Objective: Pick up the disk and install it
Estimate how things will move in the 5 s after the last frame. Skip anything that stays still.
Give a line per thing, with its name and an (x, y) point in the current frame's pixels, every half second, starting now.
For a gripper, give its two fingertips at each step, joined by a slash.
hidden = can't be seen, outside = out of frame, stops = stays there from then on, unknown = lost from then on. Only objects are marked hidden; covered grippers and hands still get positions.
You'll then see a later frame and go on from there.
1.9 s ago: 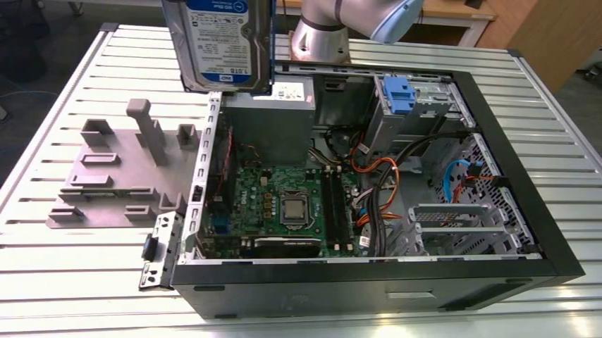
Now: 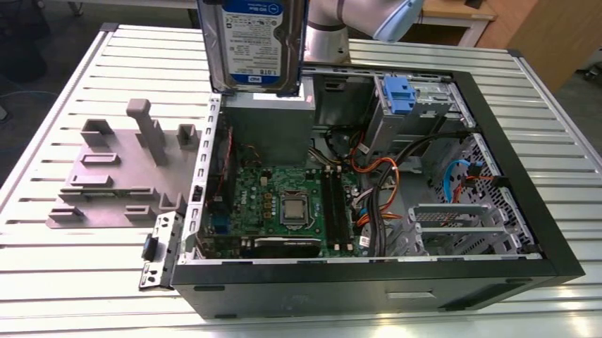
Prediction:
hard disk in blue caddy: (253, 38) (260, 38) (266, 38) (271, 38) (277, 39) (283, 39) (289, 39) (295, 40) (300, 40) (306, 40) (311, 41)
gripper: outside/(218, 2) outside/(224, 3) outside/(230, 3) outside/(236, 3) outside/(241, 4) outside/(249, 4) outside/(256, 5) outside/(262, 5) outside/(268, 6) outside/(273, 6) outside/(279, 6)

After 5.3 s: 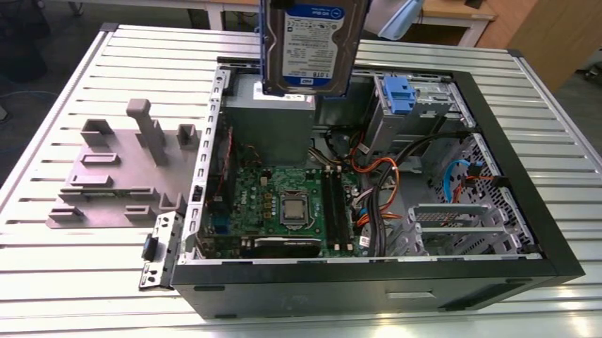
hard disk in blue caddy: (314, 41) (319, 41) (323, 41) (327, 42) (331, 42) (333, 43) (336, 43) (337, 43) (338, 43) stops
gripper: outside/(283, 6) outside/(288, 7) outside/(292, 7) outside/(297, 7) outside/(302, 8) outside/(306, 10) outside/(306, 10) outside/(307, 10) outside/(308, 10) outside/(308, 11) (308, 1)/(308, 15)

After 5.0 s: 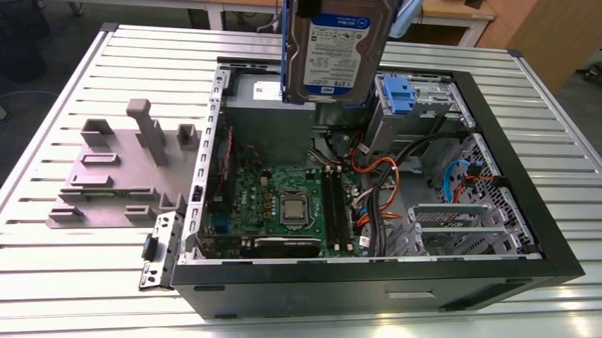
hard disk in blue caddy: (339, 48) (340, 52) (341, 56) (342, 60) (346, 64) (354, 66) (363, 68) (364, 74) (369, 79) (377, 85) (384, 90)
gripper: (308, 1)/(308, 15) (308, 6)/(309, 20) (309, 10)/(309, 24) (309, 14)/(310, 29) (311, 19)/(312, 34) (324, 21)/(326, 36) (331, 23)/(333, 39) (332, 29)/(334, 45) (334, 38)/(336, 54) (338, 44)/(341, 62) (350, 47)/(353, 65)

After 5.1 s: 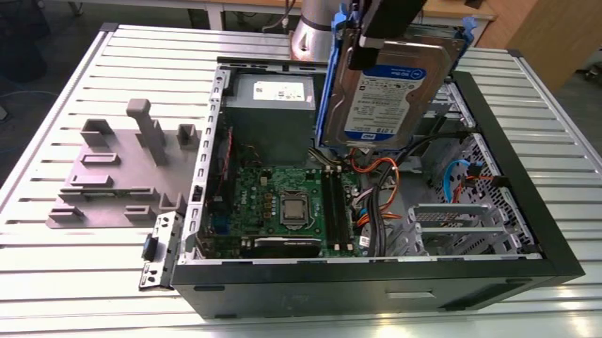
hard disk in blue caddy: (386, 91) (394, 93) (400, 95) (401, 98) (404, 102) (408, 106) (412, 110) (416, 114) (420, 118) (424, 122) (428, 126)
gripper: (353, 48)/(356, 65) (367, 50)/(371, 67) (369, 52)/(374, 69) (370, 55)/(375, 73) (371, 61)/(376, 79) (374, 66)/(380, 85) (380, 69)/(386, 88) (386, 70)/(392, 89) (387, 74)/(394, 93) (389, 80)/(396, 100) (396, 85)/(403, 105)

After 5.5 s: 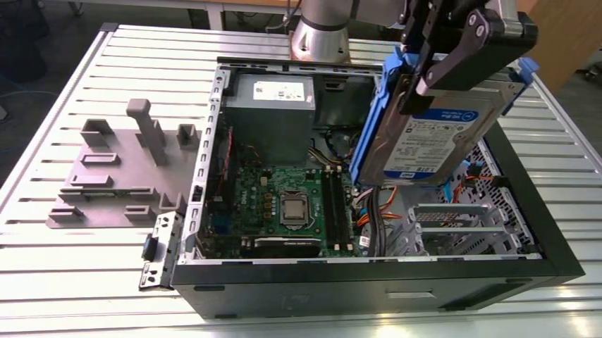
hard disk in blue caddy: (432, 131) (435, 134) (439, 138) (448, 141) (452, 144) (454, 147) (456, 151) (457, 154) (459, 156) stops
gripper: (402, 88)/(409, 108) (404, 91)/(412, 112) (409, 95)/(417, 117) (419, 99)/(428, 120) (427, 102)/(436, 123) (429, 107)/(439, 129) (429, 112)/(439, 134) (429, 114)/(439, 136) (429, 115)/(439, 137) (429, 115)/(439, 137) (434, 116)/(445, 138)

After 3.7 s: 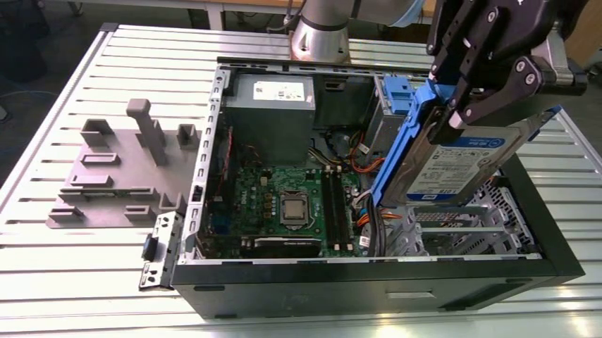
hard disk in blue caddy: (458, 156) (460, 156) (462, 157) (465, 158) (468, 158) (472, 159) (475, 160) (479, 161) (483, 162) (487, 163) (491, 165)
gripper: (429, 115)/(439, 137) (429, 115)/(439, 137) (431, 115)/(441, 138) (436, 116)/(446, 139) (440, 118)/(451, 140) (444, 119)/(455, 141) (448, 120)/(459, 143) (452, 122)/(463, 144) (457, 123)/(468, 145) (461, 124)/(473, 146) (466, 126)/(477, 148)

